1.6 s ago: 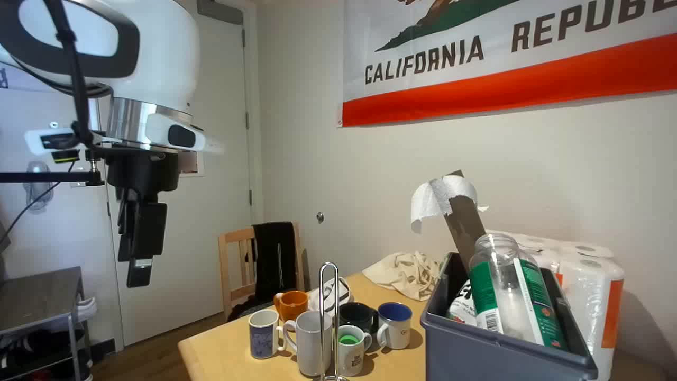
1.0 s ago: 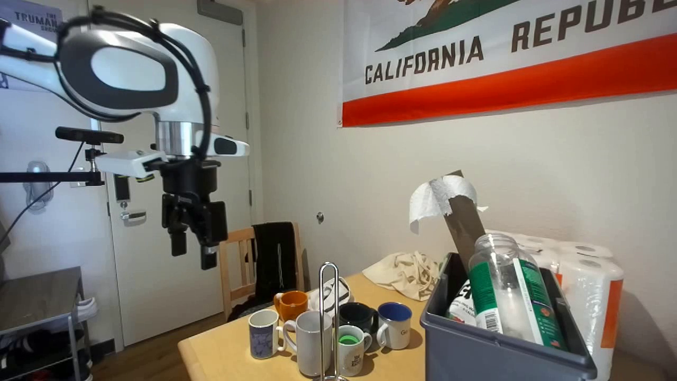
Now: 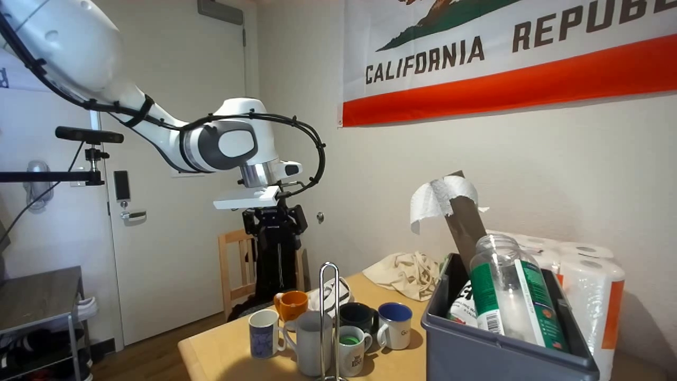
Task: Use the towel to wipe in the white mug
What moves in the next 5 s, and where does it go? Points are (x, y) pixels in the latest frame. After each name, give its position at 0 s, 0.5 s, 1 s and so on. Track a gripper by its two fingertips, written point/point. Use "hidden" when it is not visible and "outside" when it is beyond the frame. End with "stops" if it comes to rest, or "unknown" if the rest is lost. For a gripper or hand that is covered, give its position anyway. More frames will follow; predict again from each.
white towel with dark stripes: (329, 297) (329, 297) (329, 297) (329, 297) (329, 298) (329, 298) (330, 297) (334, 291) (342, 274) (352, 264) (323, 270)
gripper: (298, 247)/(267, 247) (306, 257)/(276, 259) (316, 267)/(289, 270) (328, 276)/(303, 281) (334, 285)/(310, 290) (330, 295)/(319, 297) (324, 298)/(323, 299) (332, 271)/(331, 272) (342, 233)/(341, 233) (356, 219)/(355, 220) (319, 229)/(317, 230)

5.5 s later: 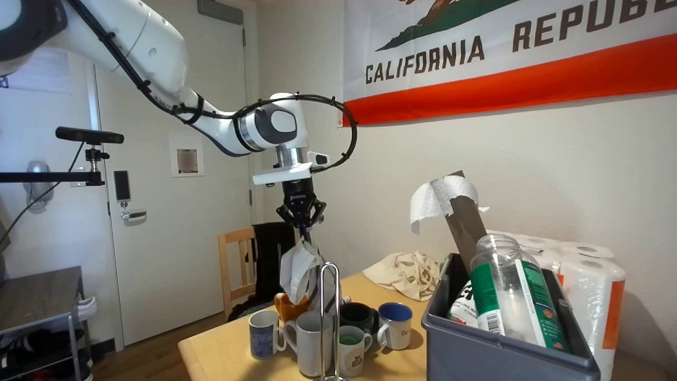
white towel with dark stripes: (307, 280) (301, 307) (304, 316) (305, 322) (305, 327) (304, 329) (304, 331) stops
gripper: (307, 241)/(306, 241) (297, 276)/(296, 275) (306, 287)/(305, 287) (308, 303)/(307, 303) (308, 314)/(306, 314) (306, 318)/(304, 318) (308, 324)/(306, 324) (315, 322)/(313, 322) (313, 316)/(312, 316) (303, 326)/(301, 326) (309, 328)/(308, 328)

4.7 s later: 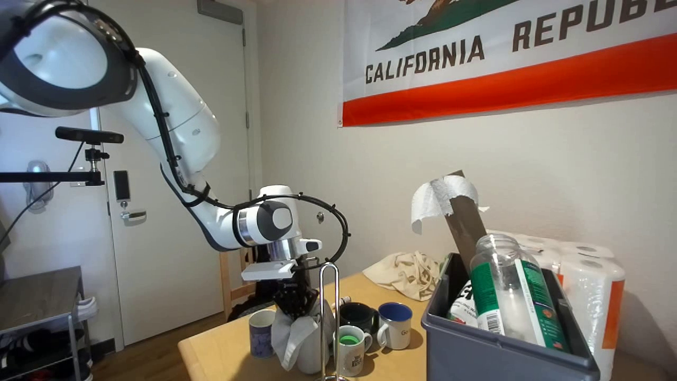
gripper: (303, 329)/(302, 329) (315, 327)/(314, 327) (317, 321)/(316, 321) (307, 330)/(306, 329) (311, 337)/(309, 337) (317, 332)/(315, 332) (308, 327)/(307, 327) (301, 340)/(300, 339) (304, 344)/(302, 344) (304, 342)/(302, 342) (312, 332)/(311, 332)

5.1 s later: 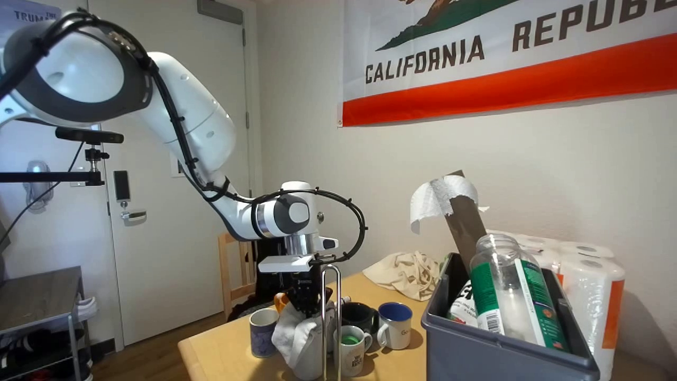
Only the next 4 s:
white towel with dark stripes: (303, 336) (314, 316) (325, 298) (335, 281) (337, 268) (333, 279) (331, 307) stops
gripper: (314, 328)/(313, 327) (321, 303)/(320, 302) (344, 264)/(342, 264) (362, 235)/(360, 235) (338, 215)/(336, 215) (328, 221)/(325, 221) (330, 233)/(310, 232) (340, 222)/(311, 223) (341, 212)/(311, 214)

